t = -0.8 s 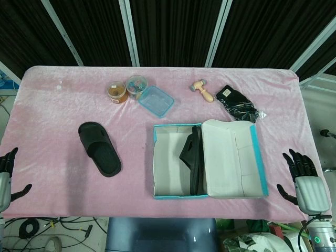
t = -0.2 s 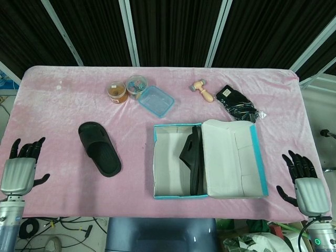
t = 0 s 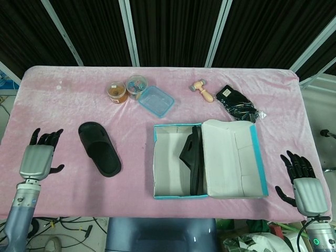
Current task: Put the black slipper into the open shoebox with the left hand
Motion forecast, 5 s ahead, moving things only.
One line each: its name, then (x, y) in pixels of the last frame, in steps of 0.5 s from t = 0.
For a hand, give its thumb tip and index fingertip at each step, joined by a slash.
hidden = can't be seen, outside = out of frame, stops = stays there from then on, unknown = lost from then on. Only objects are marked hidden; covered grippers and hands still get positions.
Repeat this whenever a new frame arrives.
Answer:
black slipper: (100, 149) (100, 149) (100, 149) (102, 150) (104, 152) (124, 144) (152, 144) (172, 149) (177, 157) (179, 159) (181, 158)
left robot hand: (64, 165)/(62, 130) (81, 155)/(79, 123) (94, 149)/(88, 122) (99, 149)/(91, 124) (100, 147)/(97, 123) (117, 143)/(118, 115) (146, 143)/(149, 113) (167, 147)/(171, 117) (174, 153)/(177, 123) (176, 156)/(179, 123) (176, 156)/(178, 121)
right robot hand: (276, 186)/(281, 155) (278, 188)/(283, 156) (280, 188)/(285, 157) (280, 188)/(286, 156) (281, 188)/(286, 156) (280, 188)/(286, 156) (284, 188)/(290, 156) (287, 188)/(295, 156) stops

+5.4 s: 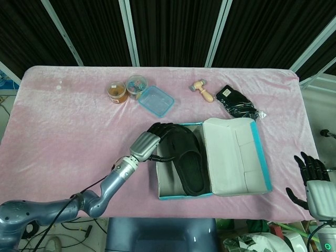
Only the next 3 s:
black slipper: (187, 160) (179, 160) (174, 161) (172, 162) (170, 162) (168, 160) (167, 159)
left robot hand: (174, 157)/(176, 127) (170, 157)/(170, 125) (180, 167)/(186, 139) (183, 176)/(190, 153) (179, 180)/(183, 160) (169, 177)/(173, 147) (113, 167)/(105, 133)

